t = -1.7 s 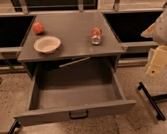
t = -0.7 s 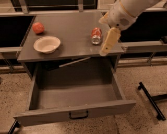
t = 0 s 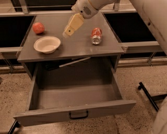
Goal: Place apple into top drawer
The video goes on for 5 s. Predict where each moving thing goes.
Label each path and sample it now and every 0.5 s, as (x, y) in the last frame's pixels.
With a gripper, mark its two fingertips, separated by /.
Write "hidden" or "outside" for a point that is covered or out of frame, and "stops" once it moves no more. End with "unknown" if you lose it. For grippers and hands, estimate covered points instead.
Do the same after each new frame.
robot gripper: (65, 37)/(64, 33) (63, 32)/(62, 29) (60, 28)/(60, 25) (56, 26)/(56, 23) (48, 29)/(49, 26) (44, 29)/(45, 26) (37, 29)/(38, 26) (29, 28)/(31, 25) (28, 29)/(30, 26) (29, 30)/(32, 25) (30, 31)/(34, 25)

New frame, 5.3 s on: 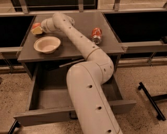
red apple: (38, 28) (39, 22) (41, 17) (40, 18) (35, 23) (35, 22) (36, 21) (43, 24) (42, 35) (42, 46) (48, 51)
robot gripper: (31, 32)/(36, 24) (34, 27)/(38, 18) (36, 23)/(41, 12) (35, 24)/(39, 13) (32, 31)/(32, 18) (34, 31)/(32, 16) (36, 31)/(32, 14) (45, 35)/(39, 16) (46, 45)/(37, 30) (48, 55)/(35, 44) (55, 59)/(40, 49)

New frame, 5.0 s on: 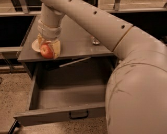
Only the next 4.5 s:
red apple: (48, 51) (49, 56) (49, 69) (52, 76) (55, 80) (58, 85) (62, 92) (62, 95) (63, 97) (63, 98)
robot gripper: (55, 59)/(40, 49) (57, 64)/(41, 54) (57, 75)/(40, 68) (60, 81)/(44, 75) (63, 85)/(47, 80) (66, 89)/(51, 85) (70, 95)/(55, 92) (73, 95)/(52, 91) (76, 94)/(50, 91) (79, 94)/(48, 90)

